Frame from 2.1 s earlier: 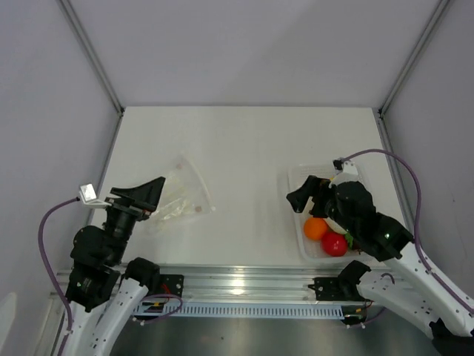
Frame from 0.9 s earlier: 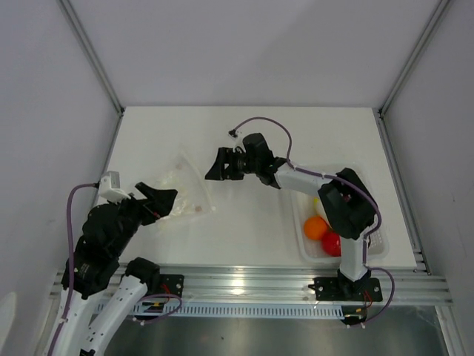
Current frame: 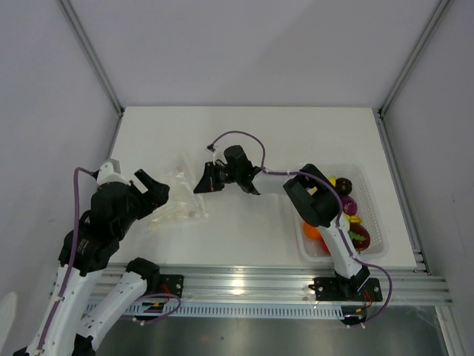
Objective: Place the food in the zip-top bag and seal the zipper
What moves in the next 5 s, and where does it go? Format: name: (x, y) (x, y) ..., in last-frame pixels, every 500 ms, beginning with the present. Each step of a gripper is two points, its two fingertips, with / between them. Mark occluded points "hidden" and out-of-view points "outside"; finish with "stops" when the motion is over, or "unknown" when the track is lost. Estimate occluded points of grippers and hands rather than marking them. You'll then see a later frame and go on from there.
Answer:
clear zip-top bag: (171, 196) (172, 207) (174, 214) (176, 216) (176, 216) (176, 218) (176, 220) (178, 219) (186, 216) (191, 214) (196, 213)
robot's left gripper: (145, 199)/(166, 186) (157, 191)/(178, 183) (163, 189)/(184, 181) (174, 192)/(192, 185) (181, 194)/(195, 191) (180, 194)/(195, 193) (192, 193)/(192, 193) (189, 192)/(189, 192) (190, 193)/(190, 193) (193, 196)/(193, 196) (191, 198)/(200, 199)
robot's right gripper: (195, 192)/(195, 192) (188, 198)/(188, 198) (189, 206)/(189, 206) (187, 211)/(187, 211) (187, 208)/(187, 208) (189, 207)/(189, 207) (190, 207)/(190, 207) (188, 211)/(199, 203) (219, 200)/(235, 195) (218, 210)/(227, 208) (212, 202)/(212, 202)

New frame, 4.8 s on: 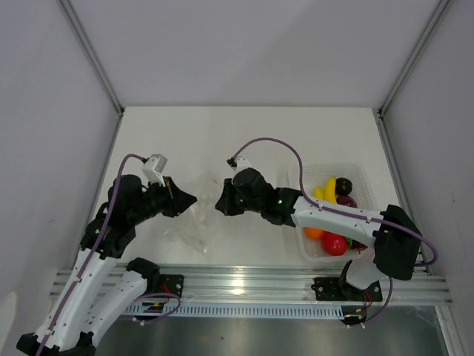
clear zip-top bag: (195, 213) (198, 212) (200, 212) (201, 212) (202, 212) (206, 213) (214, 206) stops
robot's left gripper: (195, 198)/(196, 198) (186, 200)/(199, 201) (192, 206)/(200, 207) (188, 206)/(199, 207) (191, 208)/(191, 208) (201, 209)/(201, 209) (206, 202)/(206, 202) (207, 201)/(207, 201) (208, 201)/(208, 201) stops
robot's right gripper: (216, 206)/(216, 206) (212, 200)/(212, 200) (212, 205)/(212, 205) (215, 202)/(215, 202) (224, 205)/(224, 205) (225, 209)/(244, 204) (259, 194)/(285, 196) (321, 191)/(349, 203) (320, 204)/(345, 209) (306, 216)/(328, 222) (306, 222)/(329, 233)

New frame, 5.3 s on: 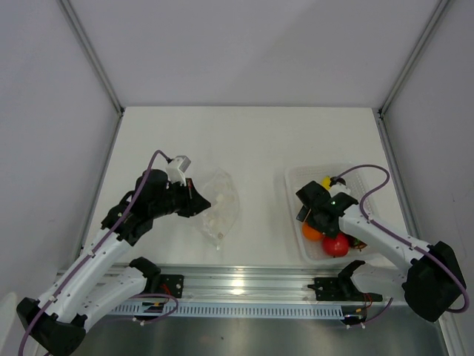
orange: (313, 229) (309, 226) (296, 204) (223, 215) (218, 217) (214, 219) (211, 221) (212, 225) stops
red tomato: (335, 244) (332, 244) (323, 245) (319, 247) stops
robot's right gripper: (305, 220)/(326, 231) (304, 219)/(322, 227) (288, 196)/(307, 201) (215, 216)/(232, 206) (210, 212)/(228, 201) (211, 211)/(237, 199) (259, 186)/(288, 186) (313, 200)/(336, 217) (315, 219)/(336, 240) (322, 209)/(342, 230) (353, 199)/(366, 224)

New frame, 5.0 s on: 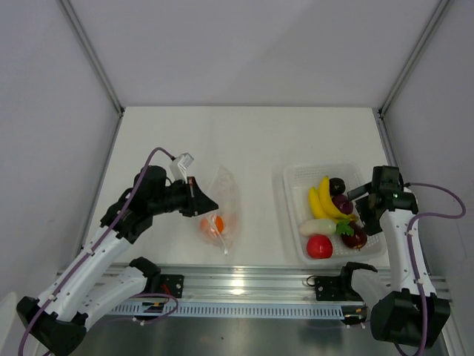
red tomato: (319, 247) (319, 246) (316, 246) (315, 246) (315, 246) (315, 247) (315, 247) (312, 243) (311, 229) (281, 210) (239, 203)
white radish with green leaves: (323, 228) (322, 227) (322, 227) (322, 227) hidden hidden hidden hidden hidden (308, 233) (308, 233)
dark red apple: (354, 236) (353, 234) (344, 241) (344, 242) hidden hidden hidden (341, 243) (341, 243) (342, 241) (343, 240)
robot's right gripper: (351, 201)/(364, 226) (348, 203)/(358, 226) (349, 201)/(358, 223) (345, 204)/(354, 219) (329, 199)/(345, 213) (305, 226)/(332, 238) (307, 237)/(331, 252) (302, 236)/(322, 250) (304, 232)/(323, 245) (281, 200)/(301, 205) (218, 202)/(240, 196)

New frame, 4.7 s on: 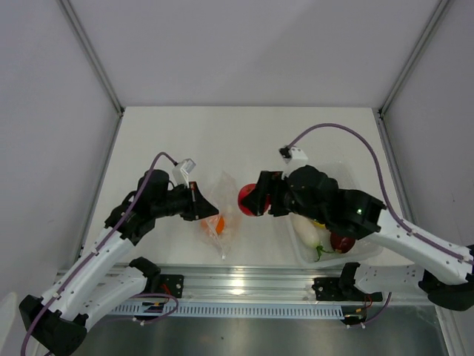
clear zip-top bag: (221, 214) (221, 214) (220, 213) (220, 213) (221, 212) (223, 199) (222, 199) (224, 214) (228, 212) (215, 230) (224, 222)
orange: (213, 224) (213, 223) (209, 221) (209, 220) (209, 220) (220, 202) (221, 204) (220, 214) (223, 204) (197, 233) (216, 224)
red tomato: (253, 200) (225, 205) (224, 229) (222, 231) (223, 231) (228, 217) (226, 220) (227, 234) (234, 224) (211, 252) (214, 249)
robot's left gripper: (218, 211)/(218, 211) (217, 209)/(217, 209) (216, 209)/(216, 209) (216, 209)/(216, 209) (217, 209)/(217, 209) (210, 199)/(210, 199) (212, 205)/(212, 205) (215, 219)/(215, 219) (211, 209)/(211, 209) stops
robot's right gripper: (244, 200)/(265, 198) (214, 209)/(236, 202) (216, 219)/(243, 209) (233, 184)/(262, 179) (226, 189)/(239, 185) (222, 163)/(222, 163) (227, 177)/(227, 177) (228, 185)/(228, 185) (227, 172)/(227, 172) (218, 187)/(243, 185) (278, 170)/(307, 172)

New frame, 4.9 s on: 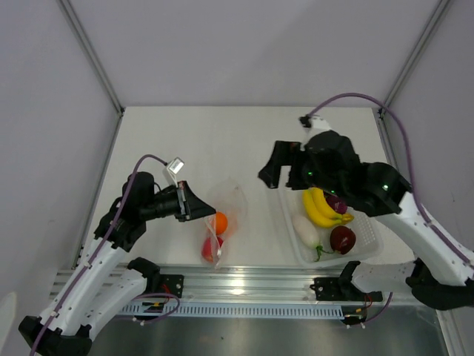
clear zip-top bag: (224, 222) (224, 221) (224, 221) (224, 221) (224, 221) (224, 221) (224, 224) (223, 228) (223, 232) (224, 232) (220, 240)
orange: (216, 223) (217, 226) (218, 227) (218, 227) (218, 227) (218, 227) (219, 228) (220, 230) (223, 232) (225, 233) (207, 240)
red tomato: (213, 248) (216, 250) (217, 251) (217, 251) (217, 251) (217, 251) (217, 253) (218, 254) (219, 256) (220, 255) (210, 263)
yellow banana bunch: (321, 205) (321, 206) (322, 207) (323, 206) (326, 203) (317, 178) (284, 178) (243, 189) (208, 198) (216, 196) (230, 222)
robot's right gripper: (260, 173)/(288, 172) (315, 202)/(333, 207) (312, 202)/(325, 203) (313, 200)/(329, 201) (317, 199)/(325, 199) (317, 168)/(325, 170) (237, 185)/(240, 182) (210, 201)/(210, 194) (214, 208)/(213, 201) (221, 199)/(221, 192) (221, 207)/(222, 192)

